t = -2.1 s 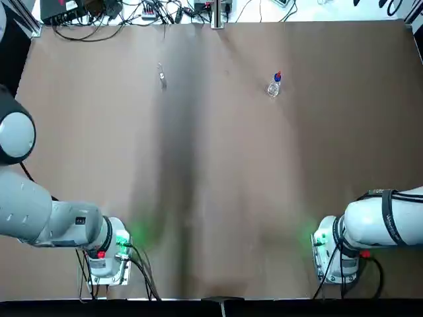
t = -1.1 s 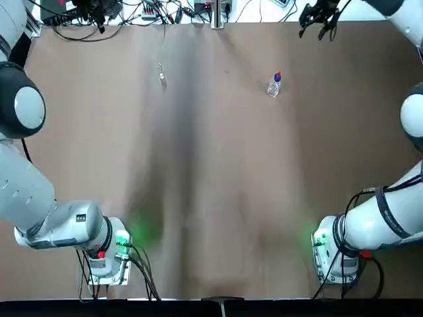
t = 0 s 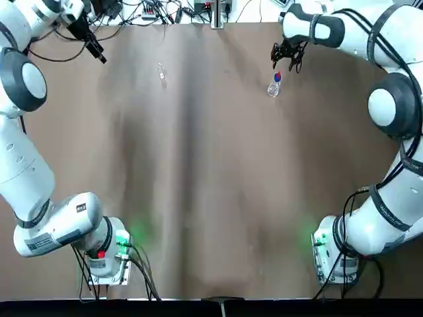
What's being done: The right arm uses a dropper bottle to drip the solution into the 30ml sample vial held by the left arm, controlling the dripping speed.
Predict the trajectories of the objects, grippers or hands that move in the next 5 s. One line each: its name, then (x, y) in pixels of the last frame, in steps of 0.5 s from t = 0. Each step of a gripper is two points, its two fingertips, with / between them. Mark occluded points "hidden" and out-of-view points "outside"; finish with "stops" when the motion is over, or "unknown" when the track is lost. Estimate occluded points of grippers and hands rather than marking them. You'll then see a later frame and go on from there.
left gripper: (101, 54)/(105, 63) (118, 54)/(119, 68) (135, 57)/(136, 71) (149, 59)/(150, 75) (157, 61)/(157, 78) (161, 64)/(160, 81) (163, 66)/(162, 82) (163, 67)/(162, 80) stops
right gripper: (274, 69)/(290, 71) (272, 72)/(286, 75) (274, 74)/(285, 76) (275, 75)/(284, 77) (276, 75)/(284, 77) (276, 75)/(282, 77) stops

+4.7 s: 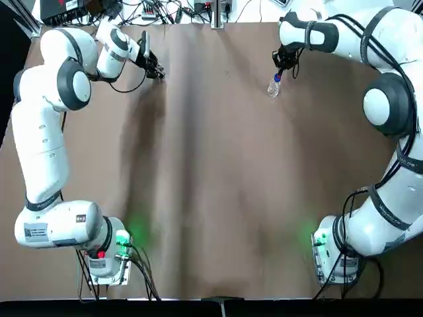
clear glass sample vial: (161, 71) (161, 71) (161, 71) (161, 71) (161, 67) (169, 58) (179, 55) (188, 58) (197, 62) (205, 65) (211, 67)
dropper with red bulb: (276, 81) (276, 81) (276, 81) (276, 81) (276, 81) (277, 79) (278, 77) (279, 74) (281, 70) (283, 66) (286, 61)
left gripper: (163, 69)/(163, 77) (163, 69)/(164, 77) (163, 69)/(164, 77) (163, 69)/(164, 77) (163, 64)/(163, 72) (171, 55)/(171, 63) (181, 52)/(181, 59) (189, 55)/(189, 61) (198, 60)/(197, 65) (207, 65)/(205, 68) (213, 66)/(211, 69)
right gripper: (278, 74)/(280, 75) (277, 74)/(281, 75) (277, 74)/(281, 75) (277, 74)/(281, 75) (277, 74)/(281, 75) (277, 72)/(281, 74) (278, 70)/(282, 71) (280, 66)/(284, 68) (282, 63)/(286, 64) (284, 58)/(288, 60) (286, 53)/(290, 54)

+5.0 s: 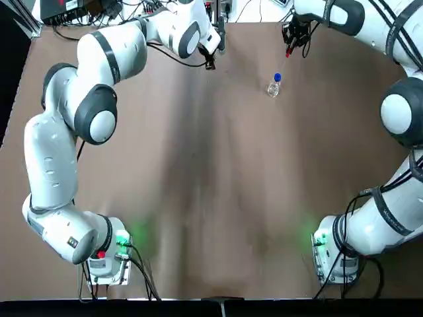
dropper with red bulb: (286, 61) (284, 56) (274, 49) (262, 42) (250, 41) (238, 41) (233, 43) (232, 43) (231, 45) (230, 46) (229, 48)
right gripper: (286, 53)/(290, 54) (285, 48)/(289, 49) (277, 41)/(281, 43) (265, 34)/(269, 37) (254, 34)/(257, 37) (242, 33)/(245, 36) (237, 35)/(241, 39) (235, 36)/(239, 39) (234, 37)/(237, 41) (234, 39)/(237, 42) (233, 41)/(236, 43)

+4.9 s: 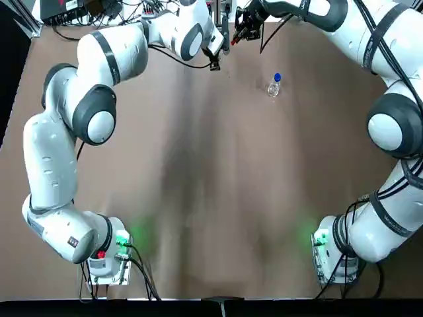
clear glass sample vial: (215, 67) (215, 67) (215, 67) (215, 67) (214, 67) (213, 65) (207, 63) (188, 64) (177, 66) (171, 69) (166, 71)
dropper with red bulb: (229, 48) (229, 50) (229, 49) (230, 48) (232, 45) (236, 43) (243, 40) (265, 44) (278, 50) (282, 57) (284, 62)
left gripper: (217, 67)/(215, 71) (217, 67)/(215, 71) (217, 67)/(215, 71) (217, 67)/(215, 70) (216, 66)/(214, 69) (215, 65)/(213, 68) (209, 62)/(207, 66) (191, 62)/(189, 68) (179, 63)/(178, 71) (173, 66)/(172, 73) (169, 68)/(168, 75)
right gripper: (233, 40)/(236, 43) (233, 43)/(235, 45) (233, 43)/(235, 45) (234, 42)/(236, 44) (236, 38)/(239, 41) (241, 35)/(244, 38) (248, 32)/(251, 35) (269, 36)/(272, 39) (280, 42)/(283, 44) (284, 49)/(287, 50) (285, 54)/(289, 56)

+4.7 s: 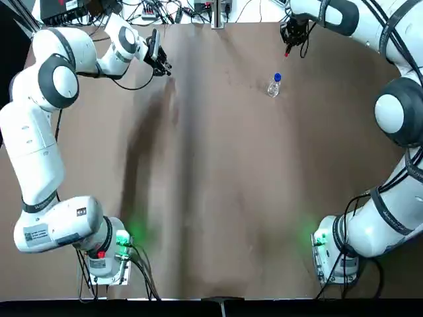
dropper with red bulb: (284, 60) (283, 64) (282, 65) (282, 66) (281, 66) stops
left gripper: (171, 67)/(170, 74) (167, 68)/(167, 77) (165, 67)/(164, 79) (157, 66)/(155, 82) (147, 62)/(146, 77) (139, 58)/(141, 69) (128, 51)/(136, 58) (104, 39)/(123, 46) (90, 31)/(112, 40) (90, 26)/(115, 34) (90, 23)/(115, 28)
right gripper: (286, 52)/(289, 54) (285, 56)/(288, 57) (284, 57)/(288, 59) (283, 58)/(286, 59) (283, 58)/(286, 60) stops

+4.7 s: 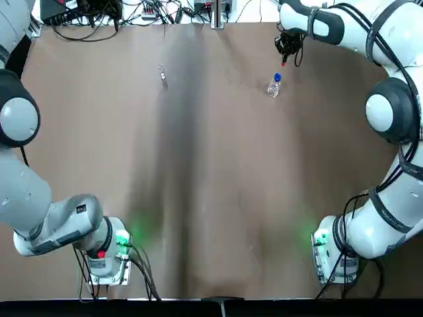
left gripper: (91, 24)/(117, 31) (89, 23)/(114, 26) (87, 21)/(112, 22) (78, 20)/(102, 19) (74, 21)/(96, 18) (75, 21)/(98, 18) (77, 21)/(100, 18) stops

